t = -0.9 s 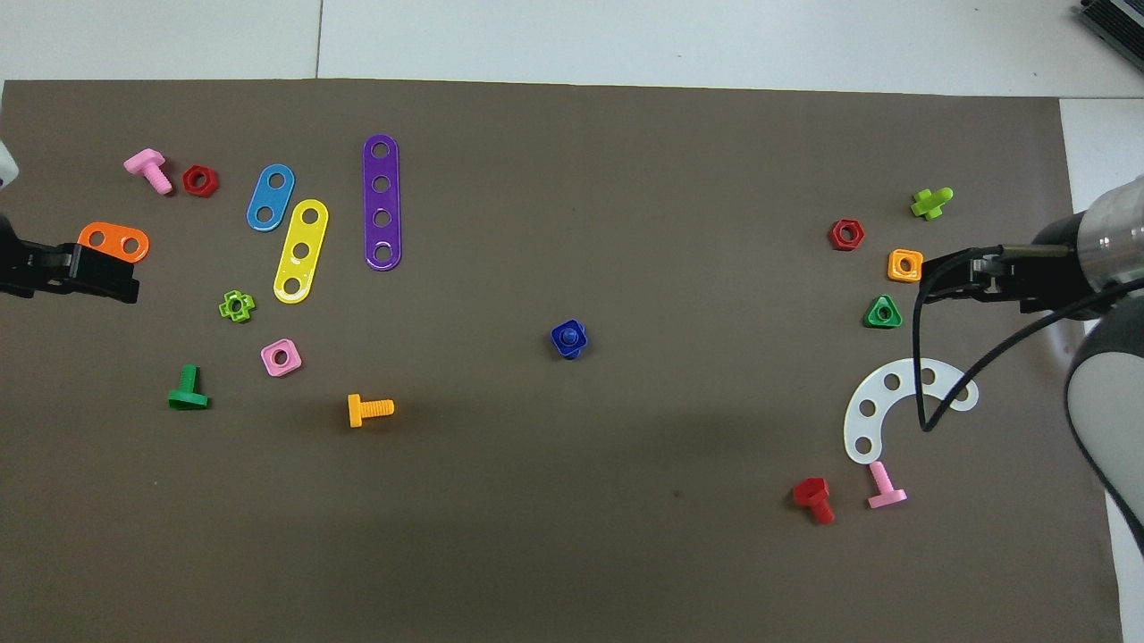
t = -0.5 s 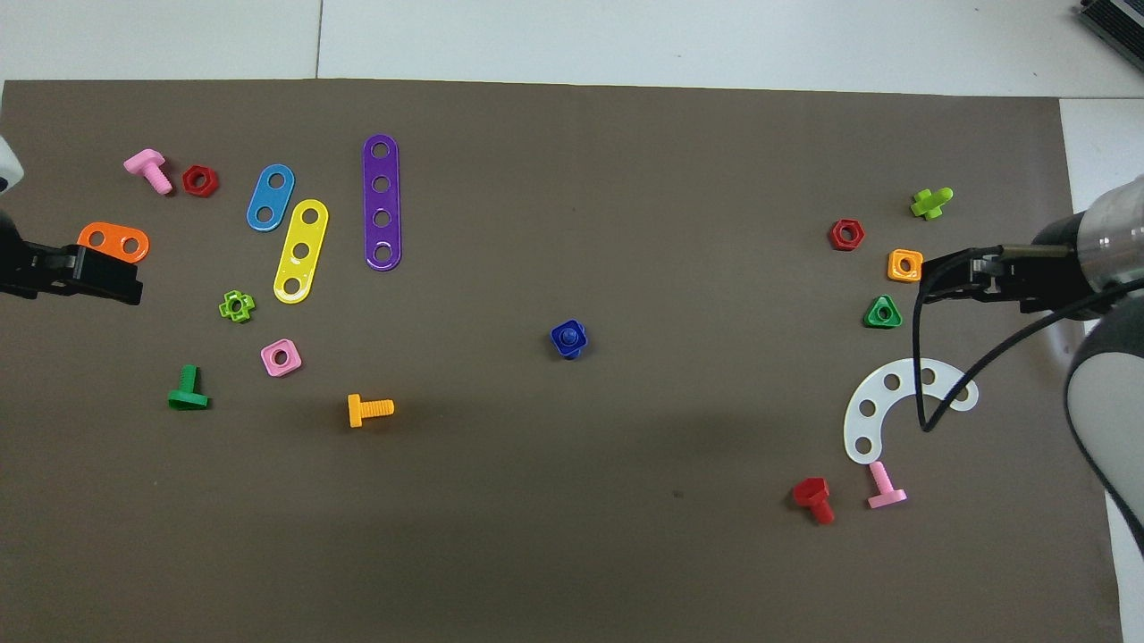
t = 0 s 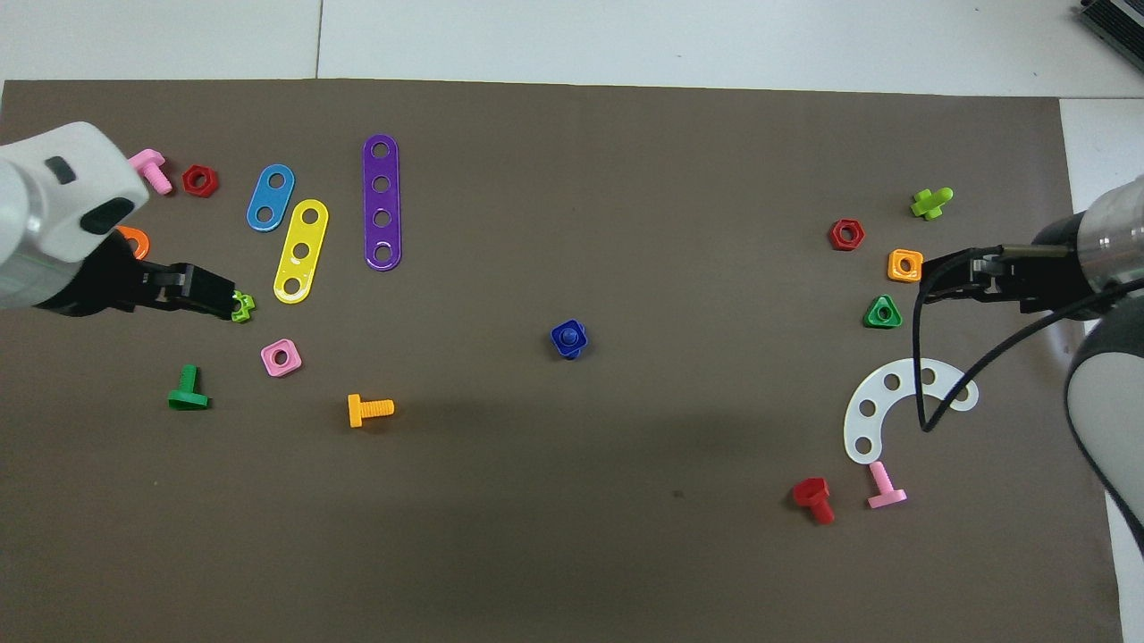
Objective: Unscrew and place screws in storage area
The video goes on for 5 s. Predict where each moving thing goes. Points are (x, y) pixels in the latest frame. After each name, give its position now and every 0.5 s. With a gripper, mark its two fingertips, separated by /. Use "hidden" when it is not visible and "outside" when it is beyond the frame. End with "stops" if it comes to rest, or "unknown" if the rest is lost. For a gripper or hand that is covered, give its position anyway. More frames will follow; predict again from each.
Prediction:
blue square nut: (568, 336) (568, 336) (568, 336) (568, 336) (568, 336) (568, 336) hidden hidden hidden (363, 323) (363, 323)
robot's left gripper: (345, 300)/(263, 305) (529, 278)/(470, 303) (590, 309)/(547, 334) (587, 318)/(548, 339) (585, 326)/(552, 342) (580, 327)/(552, 341) (574, 313)/(545, 327) (494, 262)/(461, 272) (395, 269)/(362, 268) (374, 313)/(343, 309) (354, 302)/(291, 296)
robot's right gripper: (1023, 300)/(928, 292) (1023, 300)/(928, 292) (1023, 300)/(928, 292) (1024, 300)/(929, 292) (1024, 300)/(929, 292) (1024, 300)/(929, 292) (1017, 296)/(924, 288) (916, 297)/(831, 295) (719, 308)/(646, 309) (628, 314)/(569, 317) (584, 323)/(535, 325)

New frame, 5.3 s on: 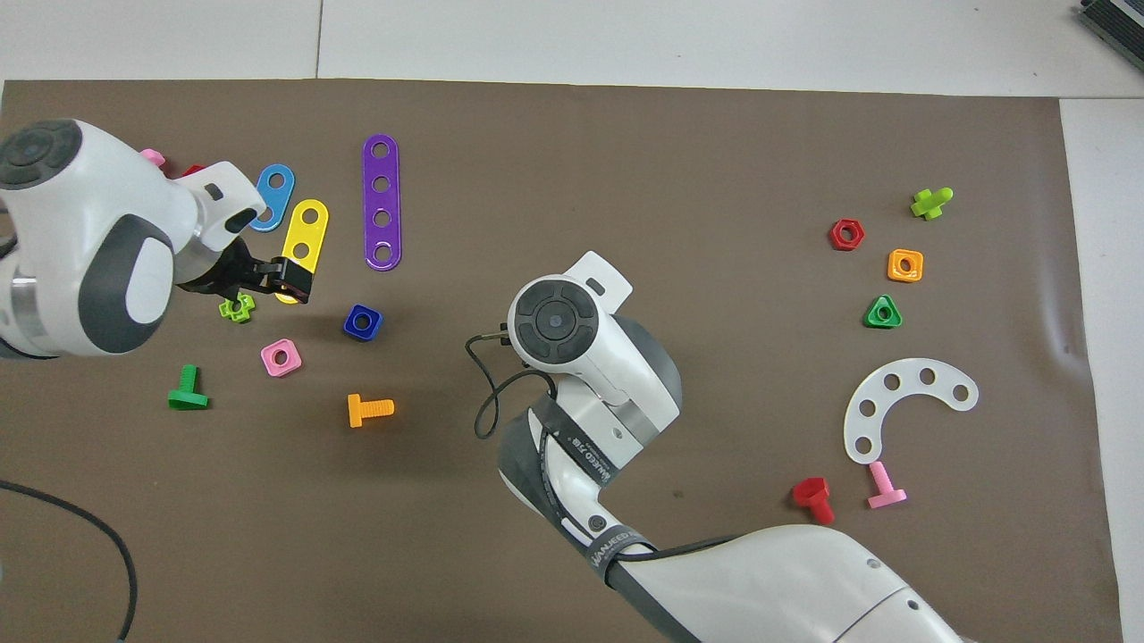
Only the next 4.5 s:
robot's left gripper: (272, 291)/(203, 291) (165, 280)/(77, 280) (137, 274)/(39, 276) (129, 275)/(29, 277) (128, 280)/(27, 282) (107, 268)/(3, 265) (107, 266)/(2, 263) (91, 261)/outside (78, 270)/outside (95, 260)/outside
robot's right gripper: (584, 332)/(541, 334) (571, 333)/(556, 334) (638, 313)/(624, 312) (768, 287)/(755, 285) (823, 295)/(810, 294) (843, 296)/(810, 291) (917, 258)/(846, 244) (1054, 250)/(956, 231) (1105, 281)/(1000, 262) (1089, 289)/(985, 272)

